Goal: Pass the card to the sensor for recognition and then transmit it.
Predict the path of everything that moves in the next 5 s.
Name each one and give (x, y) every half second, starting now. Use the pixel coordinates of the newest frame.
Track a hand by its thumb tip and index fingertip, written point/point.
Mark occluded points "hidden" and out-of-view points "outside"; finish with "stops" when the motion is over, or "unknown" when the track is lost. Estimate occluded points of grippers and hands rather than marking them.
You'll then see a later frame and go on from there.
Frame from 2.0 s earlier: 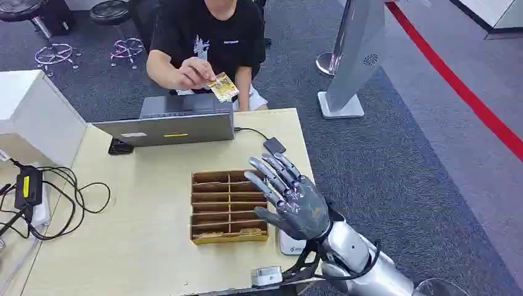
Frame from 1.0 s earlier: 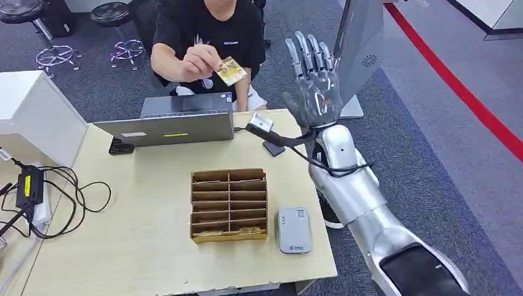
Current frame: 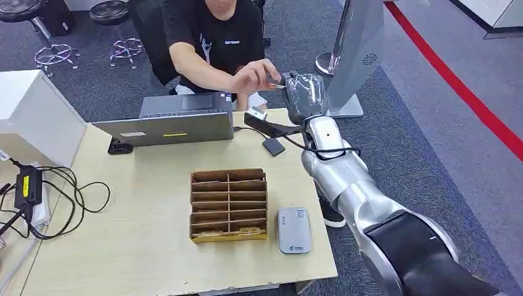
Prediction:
yellow and white card: (280, 86) (297, 131) (313, 176) (318, 204) (303, 208) (290, 189) (272, 133) (254, 77) (253, 79) (252, 82) hidden
five-fingered robot hand: (285, 89)/(285, 79) (299, 131)/(302, 121) (314, 173)/(320, 164) (314, 209)/(316, 194) (300, 212)/(300, 197) (292, 191)/(288, 177) (275, 136)/(271, 122) (258, 82)/(254, 67) (257, 84)/(254, 71) (257, 86)/(253, 74) (262, 126)/(259, 71)
human hand: (270, 85)/(279, 78) outside outside outside outside outside outside (210, 65)/(212, 80) (226, 73)/(228, 83) (241, 81)/(244, 87) (230, 73)/(233, 80)

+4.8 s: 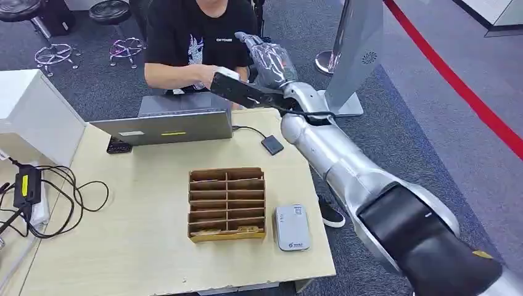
yellow card: (249, 231) (249, 231) (249, 231) (249, 231) (249, 231) (249, 231) (249, 230) (251, 220) (257, 171) (257, 98) (253, 77)
five-fingered robot hand: (249, 83)/(237, 34) (281, 190)/(292, 125) (263, 248)/(261, 190) (245, 261)/(228, 213) (244, 260)/(224, 216) (249, 245)/(237, 220) (252, 235)/(246, 223) (255, 224)/(251, 215) (262, 171)/(259, 163) (264, 98)/(261, 86) (259, 80)/(254, 67)
human hand: (230, 73)/(233, 80) outside (195, 93)/(190, 104) (195, 93)/(191, 104) (195, 89)/(190, 96) (192, 90)/(188, 98) (195, 91)/(192, 99) (202, 91)/(199, 101) (203, 89)/(201, 98) (220, 78)/(220, 85) (244, 71)/(244, 78)

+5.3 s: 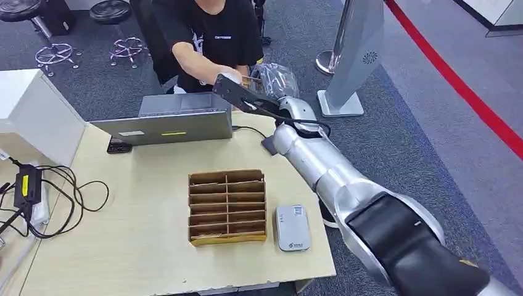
five-fingered robot hand: (258, 85)/(253, 74) (253, 90)/(263, 56) (343, 140)/(341, 114) outside outside outside outside outside outside outside outside
human hand: (246, 79)/(244, 86) (238, 67)/(236, 75) outside (199, 89)/(195, 99) (199, 90)/(195, 100) (200, 92)/(195, 102) (199, 94)/(195, 104) (198, 92)/(194, 101) (199, 93)/(194, 102) (197, 95)/(191, 104) (197, 95)/(191, 105)

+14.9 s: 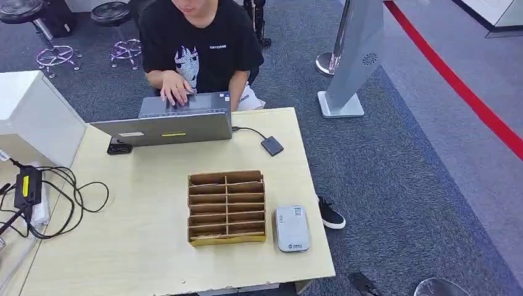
human hand: (192, 92)/(184, 104) (191, 91)/(185, 103) (190, 92)/(184, 103) (189, 87)/(185, 98) (189, 87)/(186, 99) (190, 88)/(186, 100) (193, 92)/(189, 104) (200, 92)/(197, 103) stops

